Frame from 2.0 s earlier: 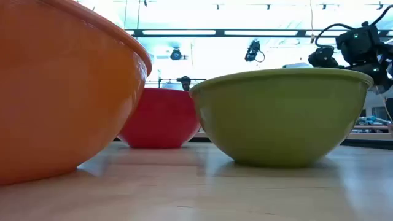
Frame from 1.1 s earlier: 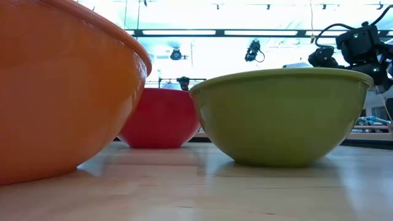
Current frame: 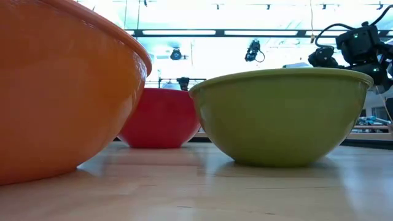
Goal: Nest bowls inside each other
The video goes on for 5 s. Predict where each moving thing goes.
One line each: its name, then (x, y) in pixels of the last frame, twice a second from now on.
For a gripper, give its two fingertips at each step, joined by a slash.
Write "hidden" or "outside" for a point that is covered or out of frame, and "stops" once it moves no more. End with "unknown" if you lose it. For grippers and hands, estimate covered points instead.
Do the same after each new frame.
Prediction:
orange bowl: (40, 89) (40, 89) (40, 89) (40, 89) (40, 89) (40, 89) (40, 89) (40, 89) (43, 87) (58, 74) (74, 57)
robot's left gripper: (102, 86)/(103, 86) (106, 74)/(106, 73) (108, 53)/(108, 52) (105, 29)/(105, 28) (114, 18)/(115, 17) (99, 38)/(99, 21) (86, 22)/(79, 1) (85, 16)/outside (86, 19)/outside stops
robot's right gripper: (279, 94)/(279, 95) (279, 94)/(279, 95) (278, 59)/(278, 64) outside/(269, 4) outside outside/(185, 4) (143, 11)/(156, 36) (127, 45)/(147, 67) (122, 85)/(142, 102) (130, 99)/(137, 105) (125, 94)/(127, 97)

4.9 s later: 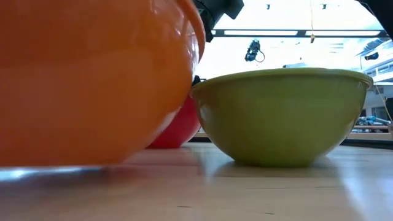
orange bowl: (71, 64) (89, 29) (122, 26) (151, 56) (160, 101) hidden hidden hidden hidden hidden hidden
robot's left gripper: (86, 20)/outside (91, 5)/outside (106, 8)/outside (118, 23)/(123, 10) (130, 44)/(137, 34) (137, 61)/(144, 53) (144, 79)/(151, 73) (148, 77)/(156, 70) (149, 71)/(156, 63) (142, 60)/(149, 52) (142, 56)/(147, 48)
robot's right gripper: (130, 99)/(132, 101) (115, 45)/(117, 49) (152, 50)/(153, 52) (174, 74)/(175, 76) (181, 94)/(182, 95) (179, 106)/(180, 107) (178, 111)/(180, 112) (177, 111)/(183, 114) (182, 107)/(188, 109) (188, 101)/(195, 103) (207, 81)/(211, 86)

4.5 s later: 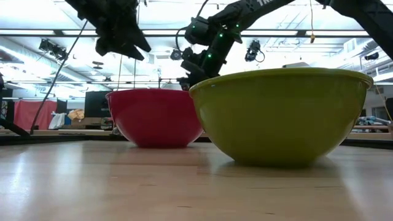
green bowl: (281, 115) (281, 115) (281, 115) (281, 115) (281, 115) (277, 115) (231, 70) (185, 26) (155, 65) (158, 95) hidden
robot's left gripper: (142, 60)/(149, 52) (142, 56)/(147, 48) (141, 55)/(146, 44) (143, 52)/(148, 42) (145, 50)/(150, 40) (145, 51)/(150, 40) (144, 33)/(148, 20) (131, 8)/outside (131, 17)/(135, 3) (131, 24)/(136, 12) (137, 48)/(142, 39)
robot's right gripper: (188, 101)/(195, 103) (207, 81)/(211, 86) (226, 74)/(223, 83) (244, 108)/(238, 114) (246, 123)/(242, 125) (241, 121)/(240, 122) (224, 95)/(223, 96) (183, 49)/(183, 51) (172, 75)/(174, 76) (180, 99)/(181, 100) (180, 104)/(182, 105)

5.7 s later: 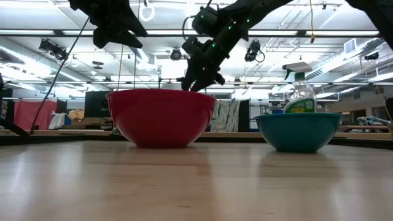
teal bowl: (298, 132) (298, 132) (298, 132) (298, 132) (298, 132) (298, 132) (298, 132) (297, 132) (295, 132) (295, 132) (288, 123)
robot's left gripper: (141, 48)/(145, 38) (144, 44)/(149, 34) (145, 44)/(149, 33) (145, 43)/(149, 32) (146, 42)/(149, 31) (147, 47)/(150, 37) (143, 69)/(148, 58) (144, 69)/(148, 58) (144, 69)/(148, 58) (142, 47)/(146, 34) (143, 40)/(146, 26)
robot's right gripper: (182, 87)/(189, 93) (194, 81)/(201, 86) (199, 70)/(204, 76) (211, 45)/(212, 54) (231, 60)/(230, 69) (267, 108)/(267, 110) (279, 121)/(278, 123) (290, 134)/(289, 135) (292, 137)/(292, 137) (292, 136)/(292, 137) (289, 127)/(289, 129)

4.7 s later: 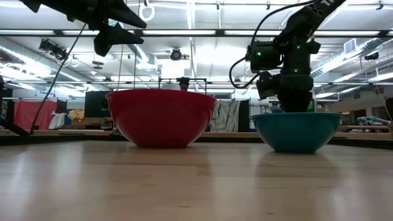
teal bowl: (296, 132) (283, 117) (244, 105) (205, 92) (166, 80) hidden hidden hidden hidden hidden hidden
robot's left gripper: (142, 43)/(145, 29) (144, 41)/(147, 27) (144, 36)/(146, 23) (143, 24)/(146, 11) (143, 22)/(145, 9) (141, 27)/(144, 14) (140, 30)/(143, 17) (139, 31)/(142, 19) (139, 31)/(141, 18) (137, 31)/(139, 17) (135, 41)/(138, 28)
robot's right gripper: (291, 135)/(291, 136) (274, 105)/(274, 107) (240, 65)/(240, 67) (200, 69)/(201, 72) (183, 83)/(184, 84) (180, 104)/(181, 105) (182, 109)/(185, 110) (185, 110)/(190, 112) (188, 91)/(193, 94) (194, 41)/(197, 47) (270, 61)/(265, 72)

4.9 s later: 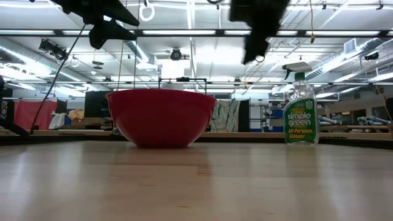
small red bowl: hidden hidden hidden hidden hidden hidden (227, 58) (173, 71) hidden hidden hidden
robot's left gripper: (135, 40)/(137, 27) (135, 44)/(139, 34) (135, 44)/(139, 36) (135, 44)/(139, 37) (134, 39)/(137, 29) (127, 7)/outside outside outside outside stops
robot's right gripper: (243, 54)/(242, 63) outside/(366, 114) outside/(388, 124) outside outside (333, 67)/(329, 70) (218, 67)/(217, 69) (175, 76)/(176, 77) (173, 106)/(174, 106) (173, 107)/(174, 108) (175, 114)/(176, 115)

